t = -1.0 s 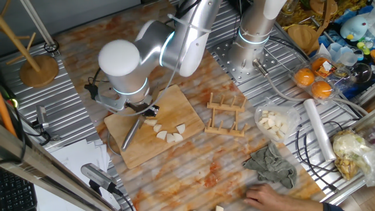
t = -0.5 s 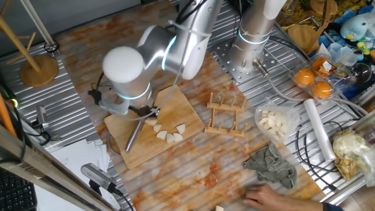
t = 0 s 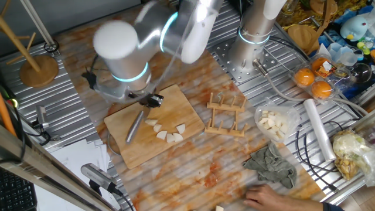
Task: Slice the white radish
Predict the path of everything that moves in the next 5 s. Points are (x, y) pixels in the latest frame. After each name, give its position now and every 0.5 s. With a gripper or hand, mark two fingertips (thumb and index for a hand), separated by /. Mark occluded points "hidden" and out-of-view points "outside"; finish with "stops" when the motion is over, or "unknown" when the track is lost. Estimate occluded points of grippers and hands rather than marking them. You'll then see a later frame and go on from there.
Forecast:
steel kitchen knife: (146, 109) (144, 114) (144, 122) (151, 121) (158, 121) (167, 120) (177, 117) (186, 113) (192, 110) stops
small white radish piece: (146, 121) (146, 121) hidden hidden hidden hidden (151, 137) stops
human hand: (252, 188)/(244, 196) (252, 188)/(244, 196) (252, 188)/(244, 196) (252, 188)/(244, 196) (252, 188)/(244, 196) (252, 188)/(244, 196) (252, 180)/(247, 184) (254, 162)/(254, 153) (254, 151)/(257, 135) stops
gripper: (151, 107)/(150, 107) (150, 111)/(150, 111) (150, 120)/(150, 120) (160, 123)/(160, 123) (166, 123)/(165, 123) (174, 120)/(173, 120) (190, 118)/(189, 118) (198, 111)/(197, 111) stops

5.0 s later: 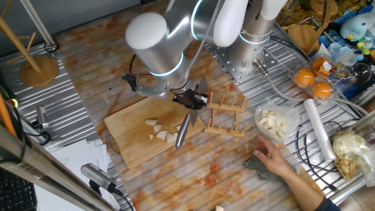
steel kitchen knife: (193, 110) (202, 111) (207, 114) (211, 116) (213, 117) stops
human hand: (255, 152)/(255, 137) (254, 152)/(255, 138) (254, 152)/(255, 138) (253, 153)/(254, 147) (252, 154)/(254, 151) (252, 155)/(254, 152) (251, 155)/(254, 153) (251, 156)/(254, 153) (251, 156)/(254, 154) (251, 157)/(253, 155) (250, 159)/(252, 156)
gripper: (198, 109)/(198, 109) (206, 111)/(206, 111) (212, 113)/(212, 113) (214, 114)/(214, 114) (216, 114)/(216, 114) (216, 114)/(216, 114) (215, 116)/(215, 116) (216, 116)/(214, 116) (220, 111)/(215, 111) (220, 103)/(211, 102) (213, 101)/(213, 101)

